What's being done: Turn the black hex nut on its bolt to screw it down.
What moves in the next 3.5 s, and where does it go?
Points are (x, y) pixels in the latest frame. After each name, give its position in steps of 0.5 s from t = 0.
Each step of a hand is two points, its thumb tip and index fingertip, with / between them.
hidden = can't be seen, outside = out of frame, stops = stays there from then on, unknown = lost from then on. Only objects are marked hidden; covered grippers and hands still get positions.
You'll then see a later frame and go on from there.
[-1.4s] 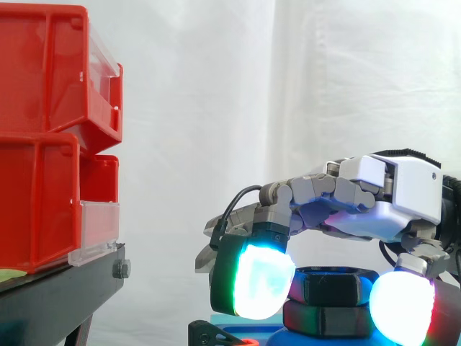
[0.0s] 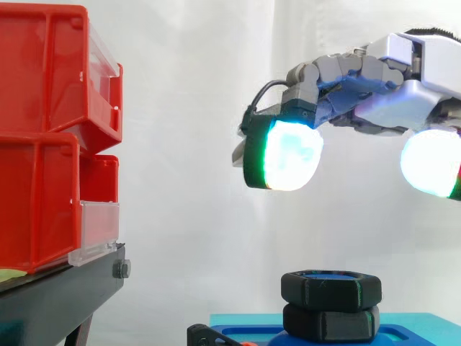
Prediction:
robot hand: (424, 184)/(284, 183) (441, 153)/(364, 147) (458, 122)/(445, 112) (460, 110)/(428, 110) (460, 108)/(415, 117) (460, 108)/(408, 122) (460, 105)/(403, 117) (460, 105)/(400, 115)

